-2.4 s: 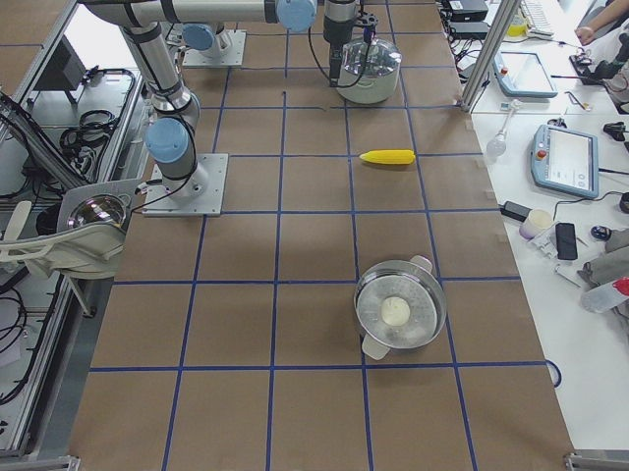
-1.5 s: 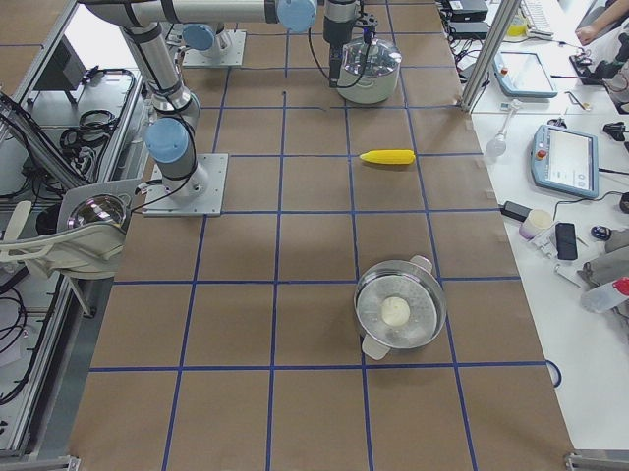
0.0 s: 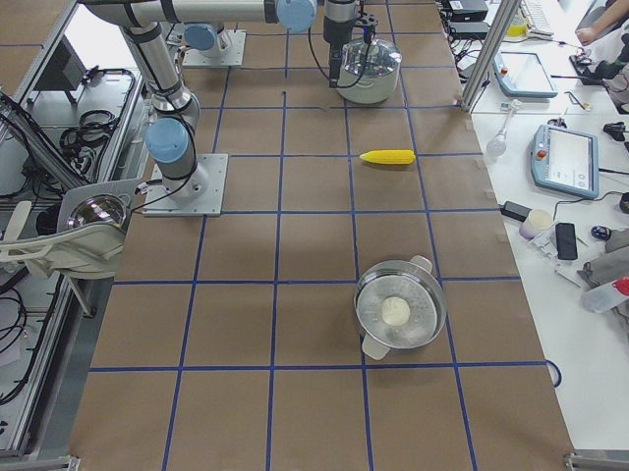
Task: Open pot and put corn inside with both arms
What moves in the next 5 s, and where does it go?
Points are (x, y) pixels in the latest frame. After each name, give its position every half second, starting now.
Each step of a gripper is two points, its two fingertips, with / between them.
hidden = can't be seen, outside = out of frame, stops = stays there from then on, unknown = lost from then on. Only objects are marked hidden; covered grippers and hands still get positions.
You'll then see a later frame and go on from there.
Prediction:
yellow corn cob: (388, 157) (388, 157) (388, 157) (388, 157) (388, 157) (388, 157) (388, 144) (388, 131) (387, 112) (387, 67) (384, 47)
glass pot lid: (369, 55) (369, 55) (369, 55) (369, 55) (369, 55) (369, 55) (371, 48) (373, 42) (374, 36) hidden hidden
robot's left gripper: outside outside outside/(374, 11) (383, 21)/(387, 34) (377, 34)/(380, 47) (370, 41)/(372, 52) (370, 43)/(372, 51) (371, 40)/(373, 47) (379, 17)/(381, 24) outside/(373, 5) outside/(354, 5)
robot's right gripper: (335, 68)/(333, 87) (345, 71)/(343, 90) (363, 96)/(362, 116) (385, 122)/(386, 141) (395, 142)/(396, 160) (395, 151)/(395, 169) (396, 156)/(396, 166) (400, 144)/(400, 153) (394, 114)/(395, 122) (393, 73)/(394, 75) (390, 52)/(390, 53)

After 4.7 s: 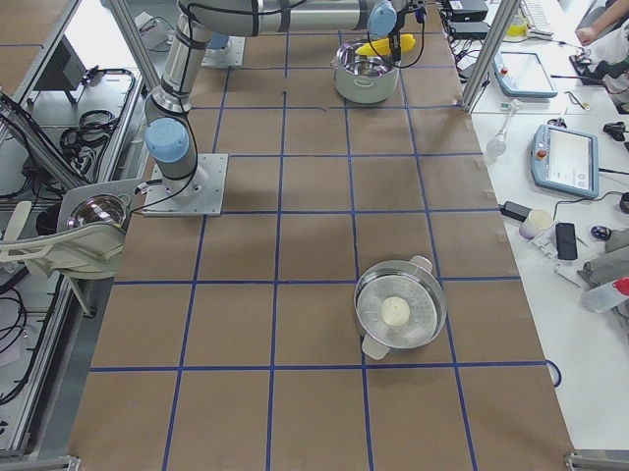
yellow corn cob: (386, 46) (382, 47) (377, 55) (371, 71) stops
robot's left gripper: outside/(363, 3) (352, 6)/(351, 12) (348, 18)/(347, 24) (347, 22)/(346, 27) (349, 15)/(347, 25) outside/(351, 3) outside outside outside outside outside
robot's right gripper: (394, 58)/(394, 59) (388, 54)/(388, 55) (385, 55)/(387, 62) (382, 44)/(384, 60) (373, 39)/(374, 55) (360, 45)/(358, 62) (355, 67)/(356, 84) (361, 76)/(364, 93) (348, 60)/(350, 80) (337, 63)/(338, 83) (336, 68)/(338, 87)

